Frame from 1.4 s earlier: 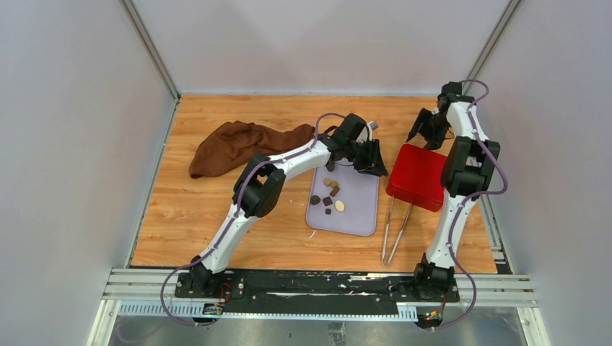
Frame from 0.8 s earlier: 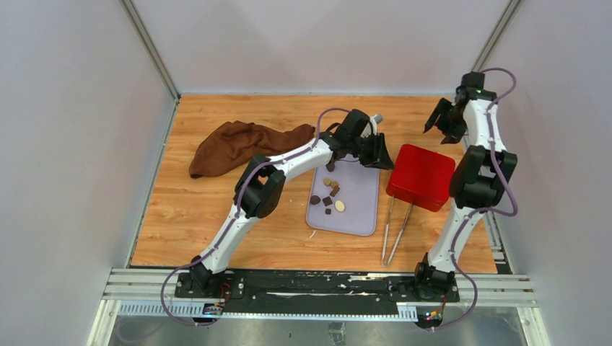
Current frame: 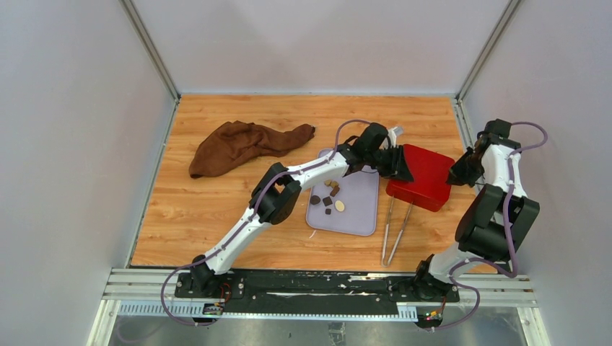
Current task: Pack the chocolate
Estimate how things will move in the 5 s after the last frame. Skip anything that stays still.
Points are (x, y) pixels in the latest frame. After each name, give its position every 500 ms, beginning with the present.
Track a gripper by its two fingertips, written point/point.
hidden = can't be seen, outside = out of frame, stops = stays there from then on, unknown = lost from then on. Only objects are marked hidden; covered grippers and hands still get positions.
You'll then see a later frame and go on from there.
robot's left gripper: (408, 181)/(413, 181) (409, 182)/(413, 182) (409, 183)/(413, 183) (409, 183)/(414, 183) (409, 184)/(413, 183) (386, 165)/(390, 164) (350, 144)/(354, 142) (347, 150)/(351, 149) (342, 153)/(347, 151) (339, 152)/(344, 150) (337, 152)/(342, 151)
robot's right gripper: (448, 182)/(448, 182) (448, 183)/(448, 183) (446, 198)/(446, 198) (462, 158)/(462, 158) (448, 157)/(448, 157) (414, 138)/(414, 138) (404, 160)/(404, 160) (398, 170)/(398, 170) (404, 144)/(404, 144) (432, 145)/(432, 145) (446, 195)/(446, 195)

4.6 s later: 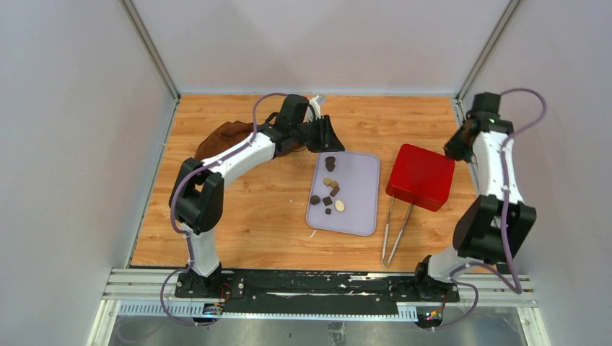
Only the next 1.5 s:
robot's left gripper: (339, 150)/(344, 149) (337, 152)/(342, 151) (328, 147)/(340, 146) (264, 118)/(293, 120)
robot's right gripper: (446, 157)/(446, 157) (447, 194)/(447, 194) (445, 144)/(460, 156) (448, 94)/(475, 104)

